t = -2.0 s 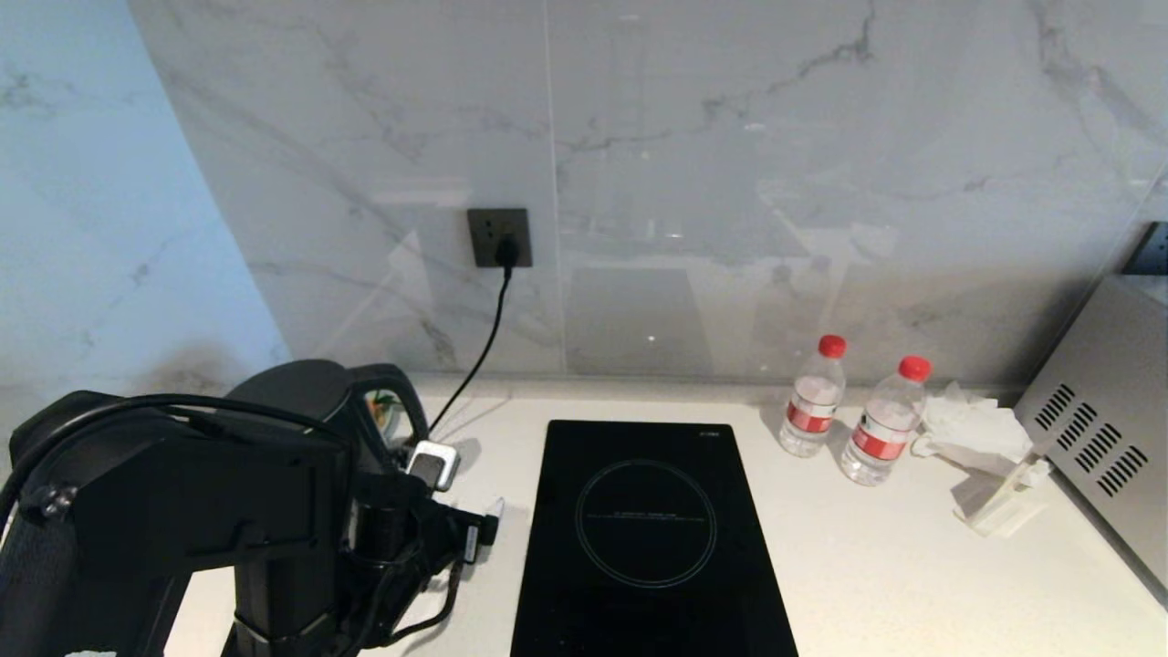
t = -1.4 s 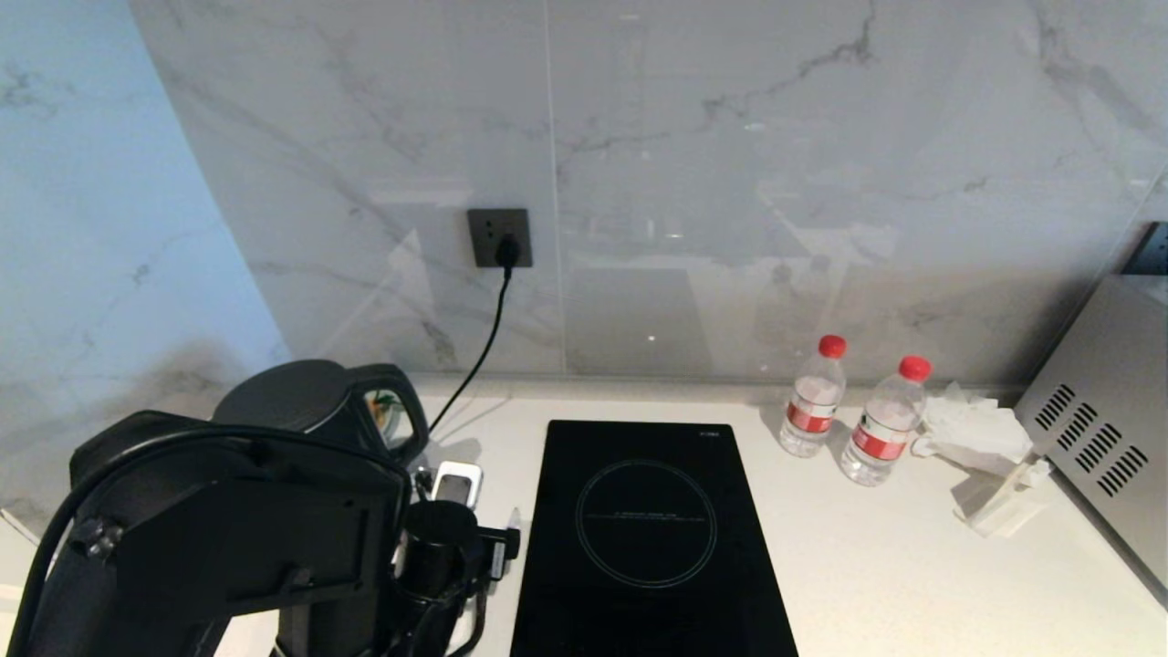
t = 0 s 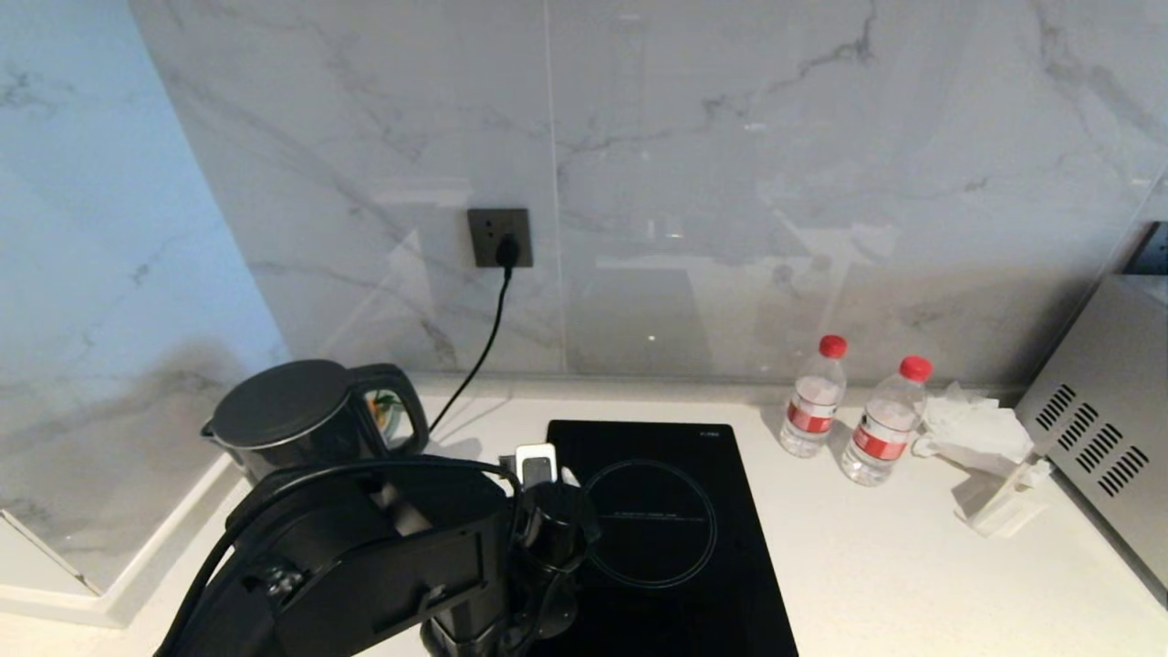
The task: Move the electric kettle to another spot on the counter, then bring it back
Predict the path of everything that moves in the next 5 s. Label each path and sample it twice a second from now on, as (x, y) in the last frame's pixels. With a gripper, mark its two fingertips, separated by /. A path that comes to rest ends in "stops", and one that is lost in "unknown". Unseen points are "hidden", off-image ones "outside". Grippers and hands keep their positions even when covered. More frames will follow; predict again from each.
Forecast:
robot's left gripper: (487, 477)/(563, 468) (476, 460)/(547, 447) (443, 451)/(513, 436) (441, 456)/(511, 444) (435, 468)/(504, 457) (434, 469)/(504, 459) (440, 470)/(510, 457) (424, 484)/(495, 469) (432, 481)/(502, 469) (440, 477)/(511, 456) (447, 491)/(517, 455)

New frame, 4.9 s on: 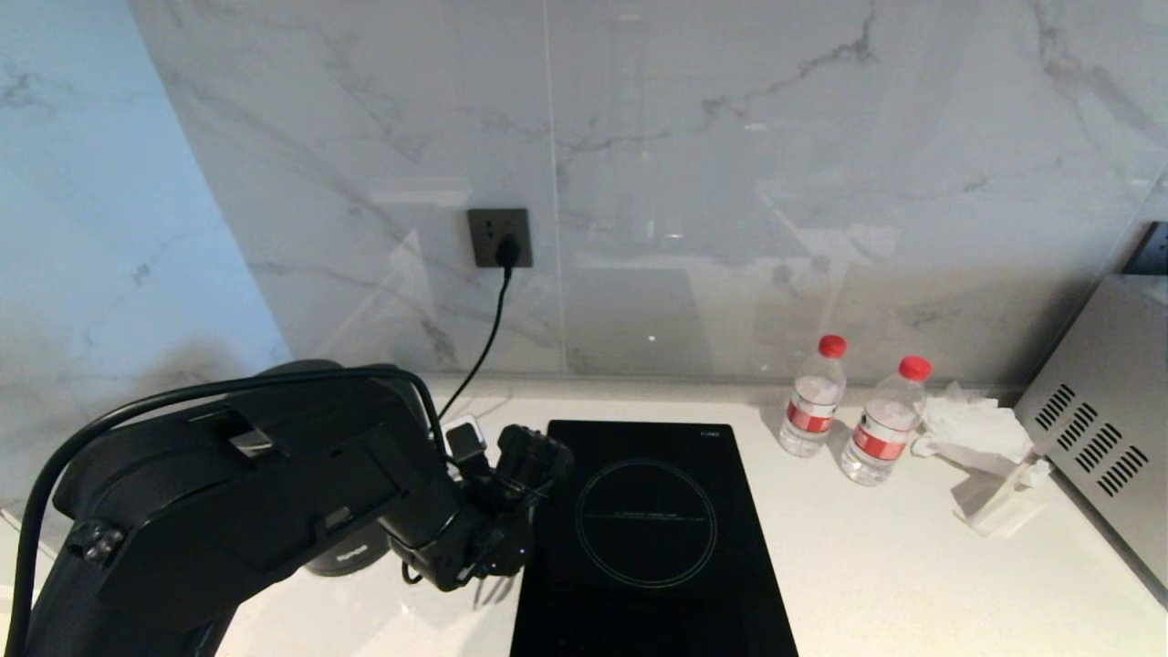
black electric kettle: (319, 465) (319, 465) (310, 459) (295, 450) (281, 441) (280, 440) (292, 447) (302, 452) stops
robot's left gripper: (446, 492)/(517, 456) (450, 473)/(517, 437) (456, 469)/(523, 437) (461, 460)/(529, 427) (465, 458)/(533, 423) (473, 465)/(544, 430) (480, 457)/(551, 423) (468, 444)/(535, 409) (437, 443)/(500, 406) (427, 446)/(491, 407) (410, 450)/(473, 408)

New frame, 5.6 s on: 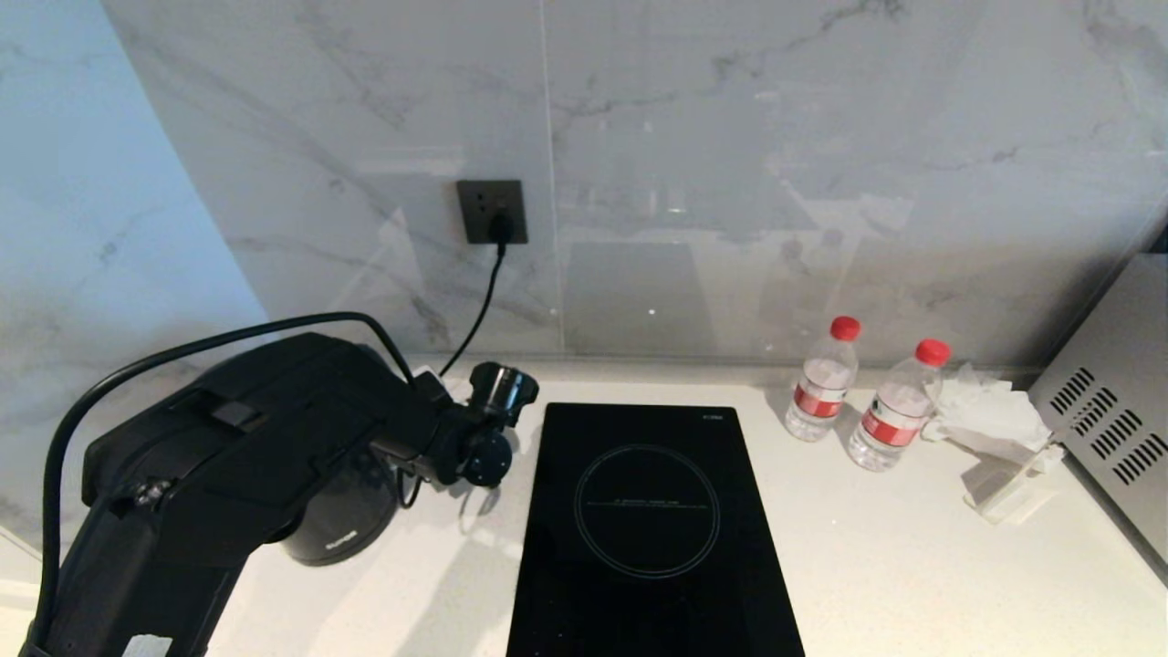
robot's left gripper: (403, 449)/(465, 406) (415, 458)/(478, 418) (430, 456)/(496, 412) (416, 437)/(477, 395) (408, 444)/(470, 403) (396, 451)/(458, 410) (406, 447)/(468, 406) (419, 461)/(483, 423) (397, 462)/(459, 425) (405, 470)/(469, 435) (446, 489)/(519, 457)

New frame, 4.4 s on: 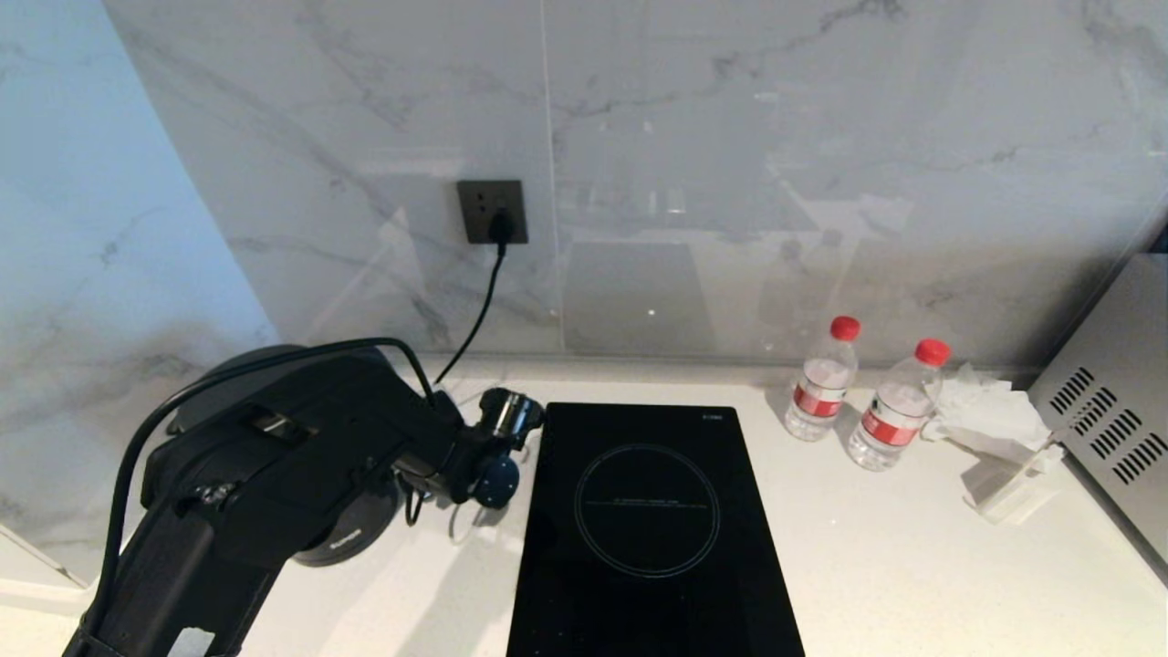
robot's left gripper: (399, 465)/(462, 429) (438, 488)/(509, 455) (455, 468)/(536, 436) (409, 434)/(491, 397) (393, 411)/(470, 370) (378, 401)/(453, 359) (377, 391)/(447, 349) (368, 383)/(438, 341) (362, 382)/(434, 342) (369, 378)/(426, 346) (377, 375)/(393, 367)

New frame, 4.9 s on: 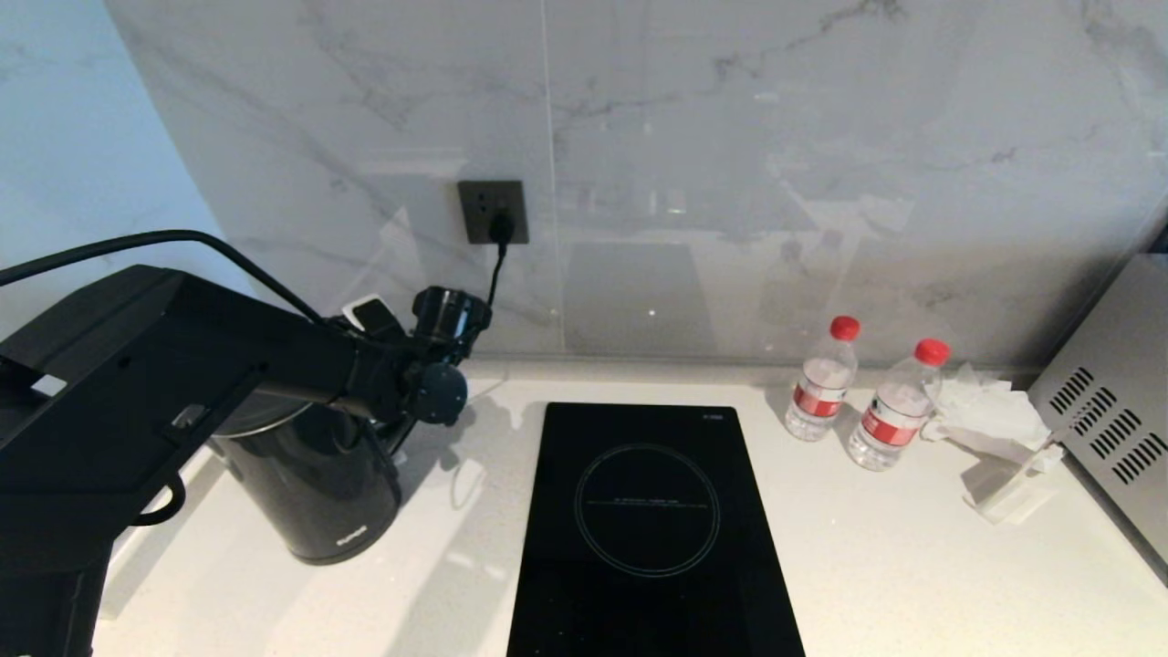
black electric kettle: (301, 451) (294, 453) (301, 458) (322, 436) (319, 422) (313, 420) (306, 417) (301, 416) (304, 418) (299, 429) (292, 464)
robot's left gripper: (379, 374)/(400, 363) (367, 372)/(383, 363) (386, 387)/(402, 379) (392, 362)/(409, 355) (388, 351)/(406, 344) (388, 344)/(407, 339) (398, 350)/(418, 346) (400, 347)/(420, 343) (405, 348)/(425, 344) (403, 356)/(423, 351) (409, 403)/(431, 400)

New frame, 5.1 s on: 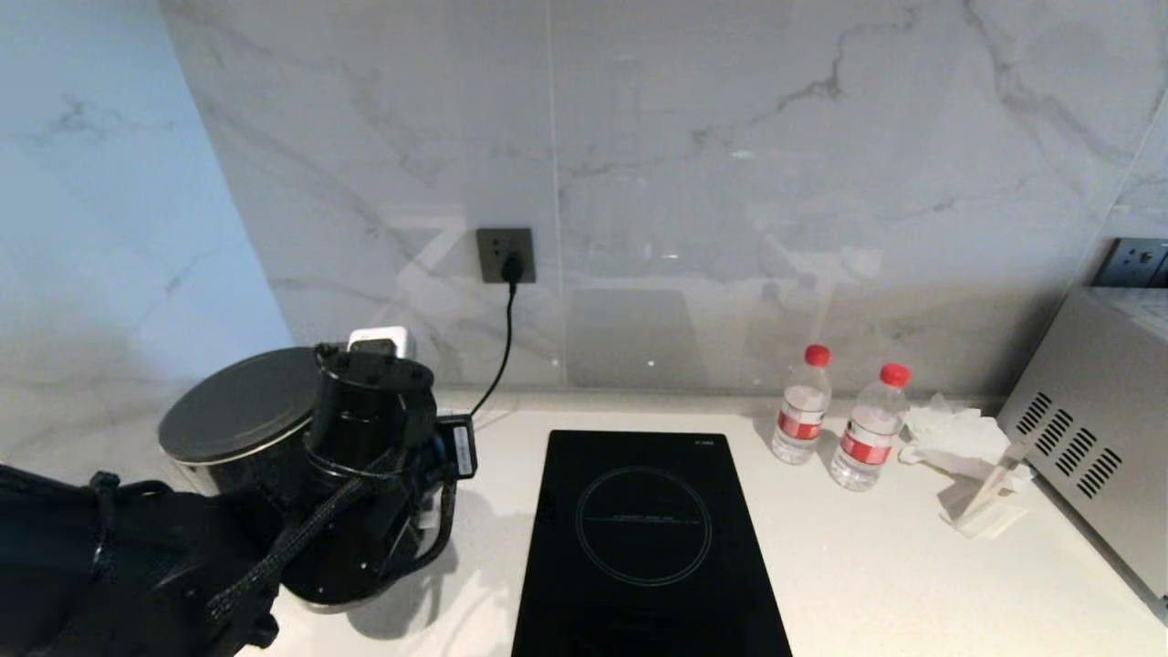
black electric kettle: (290, 474) (264, 520) (249, 548) (227, 556) (221, 560) (218, 558) (220, 558) (220, 558) (218, 559) (212, 555) (204, 549)
robot's left gripper: (416, 409)/(439, 406) (403, 446)/(427, 445) (399, 476)/(425, 475) (385, 476)/(411, 476) (381, 482)/(408, 482) (381, 481)/(408, 481) (381, 482)/(407, 481) (381, 480)/(408, 480) (379, 482)/(405, 482) (360, 475)/(387, 473) (352, 442)/(376, 439)

